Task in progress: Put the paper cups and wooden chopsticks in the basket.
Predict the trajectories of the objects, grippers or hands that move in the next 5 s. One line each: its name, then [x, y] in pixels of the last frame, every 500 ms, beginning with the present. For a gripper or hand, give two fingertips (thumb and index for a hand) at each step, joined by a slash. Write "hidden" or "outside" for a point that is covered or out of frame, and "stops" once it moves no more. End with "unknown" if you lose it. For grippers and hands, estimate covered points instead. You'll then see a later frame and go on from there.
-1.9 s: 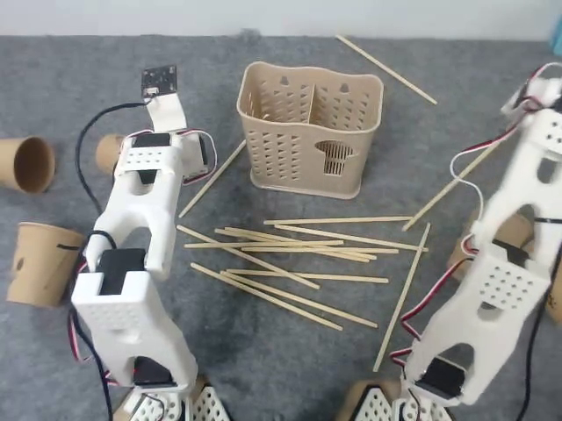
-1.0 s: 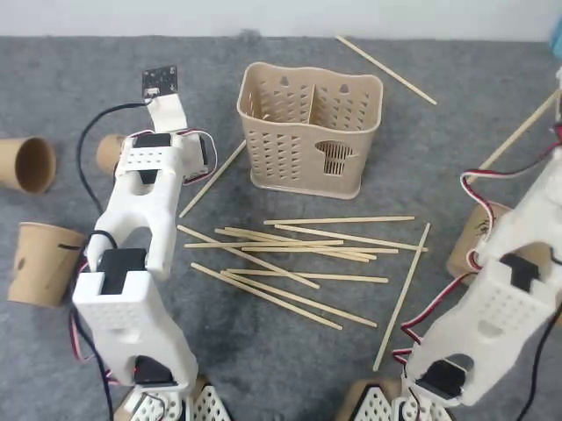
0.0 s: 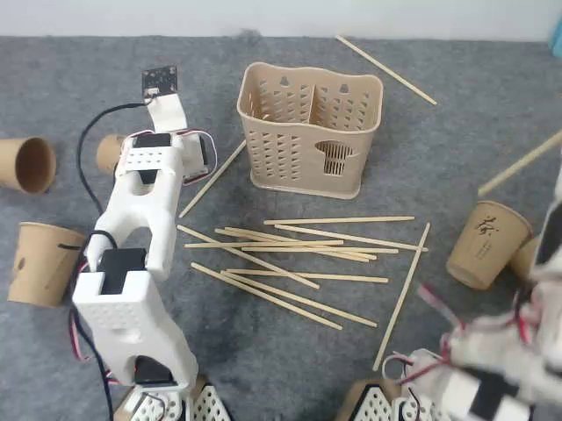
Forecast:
wooden chopstick: [544, 147] [505, 157] [473, 143] [452, 96] [444, 63] [441, 48] [429, 51] [418, 61] [408, 69] [414, 89] [437, 99]
wooden chopstick: [386, 69] [386, 69] [386, 69] [386, 69] [386, 69] [386, 69] [386, 69] [386, 69] [358, 101] [343, 119] [341, 121]
right gripper: outside outside [482, 112]/[490, 114] [485, 70]/[494, 73] [475, 42]/[483, 45] [463, 31]/[470, 33] [441, 37]/[449, 39] [429, 39]/[437, 41] [444, 55]/[449, 59] [459, 74]/[462, 79] [484, 91]/[486, 97]
human hand: outside outside outside outside outside [403, 412]/[433, 376] [367, 414]/[394, 376] [358, 419]/[380, 400] outside outside outside

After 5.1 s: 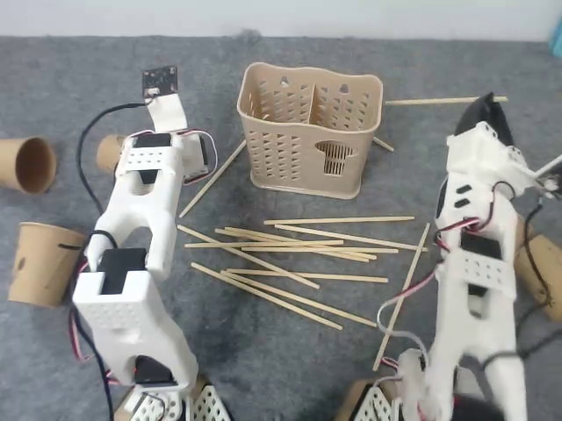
wooden chopstick: [442, 101] [452, 146] [425, 197] [348, 221] [316, 241] [337, 267] stops
wooden chopstick: [249, 257] [249, 257] [249, 257] [249, 257] [241, 267] stops
right gripper: [490, 94]/[492, 100] [495, 126]/[498, 132] [468, 165]/[472, 171] [397, 189]/[401, 196] [364, 220]/[368, 226] [373, 258]/[376, 270] [411, 209]/[421, 225] [407, 152]/[419, 169] [400, 140]/[417, 154] [394, 143]/[416, 143] [392, 141]/[414, 139]

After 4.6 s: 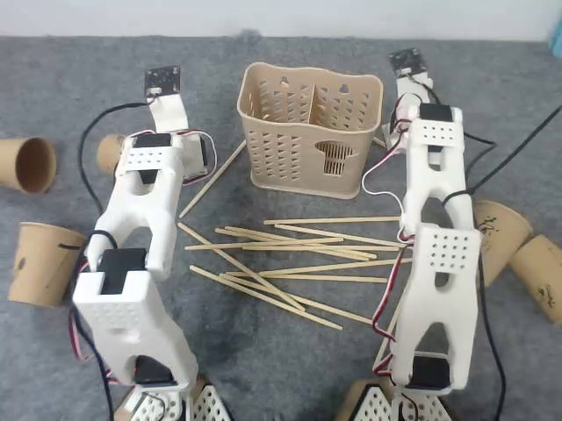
wooden chopstick: [341, 121] [341, 121] [341, 121] [341, 121] [344, 122] [344, 122] [344, 122] [353, 125] [369, 127] [390, 138] [411, 148]
right gripper: [393, 144]/[415, 140] [392, 140]/[414, 139] [391, 137]/[413, 138] [379, 132]/[399, 141] [375, 130]/[385, 146] [376, 133]/[379, 140] [376, 133]/[379, 140] [384, 135]/[387, 142] [396, 137]/[400, 143] [429, 151]/[433, 157] [462, 165]/[466, 171]

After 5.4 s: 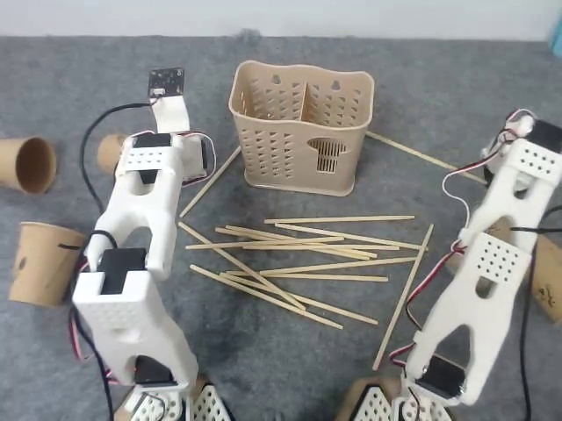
wooden chopstick: [428, 158] [414, 166] [414, 166] [414, 166] [416, 165] [418, 164] [436, 131] [443, 121] [428, 157] [413, 193] [368, 226]
brown paper cup: [488, 244] [486, 246] [476, 253] stops
right gripper: [486, 177]/[492, 182] [468, 194]/[483, 198] [437, 190]/[456, 182] [424, 179]/[441, 170] [422, 177]/[435, 171] [423, 179]/[430, 175] [439, 146]/[445, 144] [445, 138]/[452, 136] [432, 181]/[439, 178] [420, 223]/[427, 221] [386, 250]/[391, 245]

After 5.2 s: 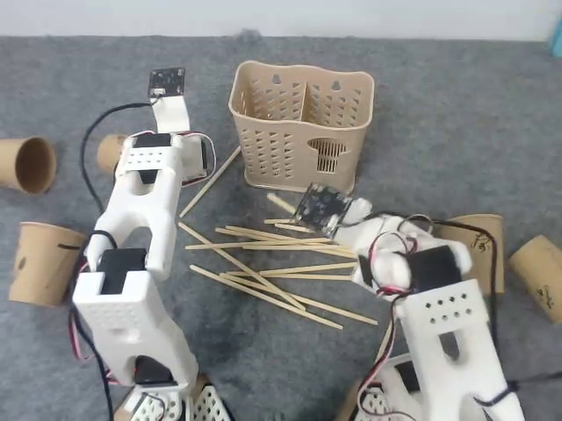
wooden chopstick: [342, 238] [323, 258] stops
brown paper cup: [473, 254] [473, 254] [473, 254] [473, 254] [473, 254] [473, 254] [473, 254] [473, 254] [464, 256] [452, 258] [441, 261]
brown paper cup: [551, 277] [551, 277] [551, 277] [551, 277] [551, 273] [551, 268] [552, 261] [553, 267] [537, 253] [516, 235] [501, 233]
right gripper: [366, 256]/[371, 250] [357, 272]/[361, 261] [443, 270]/[454, 261] [529, 268]/[546, 261] [541, 273]/[553, 264] [553, 278]/[560, 268] [555, 272]/[560, 264] outside outside outside [514, 208]/[529, 212]

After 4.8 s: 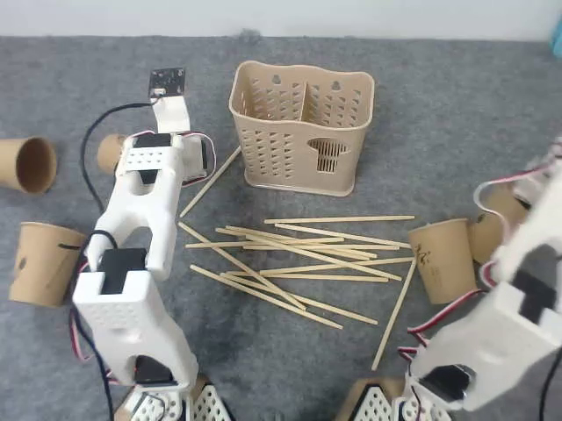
brown paper cup: [445, 260] [436, 263] stops
brown paper cup: [503, 225] [498, 245] [496, 241] [494, 237] [502, 212] [520, 132] [385, 77] [337, 86] [336, 101] [335, 112] [335, 112]
right gripper: [523, 207]/[532, 210] [501, 208]/[524, 215] [518, 230]/[539, 240] [511, 239]/[522, 246] [524, 214]/[532, 218] [544, 147]/[551, 151] [420, 87]/[428, 87] [368, 91]/[375, 91] [390, 88]/[409, 88] [413, 107]/[441, 108] [439, 211]/[465, 217]

